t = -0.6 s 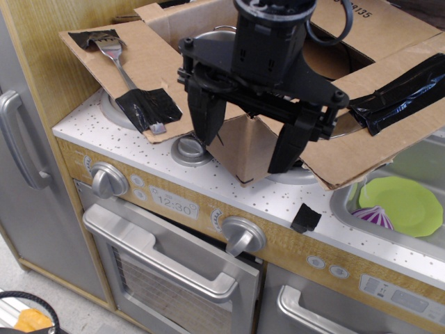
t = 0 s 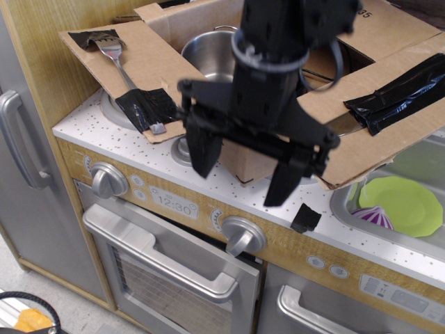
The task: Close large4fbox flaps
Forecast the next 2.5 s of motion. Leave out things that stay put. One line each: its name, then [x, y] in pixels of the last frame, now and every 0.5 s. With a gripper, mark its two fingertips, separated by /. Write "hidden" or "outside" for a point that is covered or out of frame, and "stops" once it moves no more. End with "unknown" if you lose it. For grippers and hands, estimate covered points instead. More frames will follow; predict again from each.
cardboard box flap with taped fork: [148, 79] [148, 79] hidden [177, 31] [195, 35] [218, 45]
black robot gripper: [204, 177]/[271, 205] [186, 216]/[241, 246] [160, 193]/[209, 223] [157, 121]/[204, 161] [196, 65]/[237, 111] [245, 63]/[284, 101]

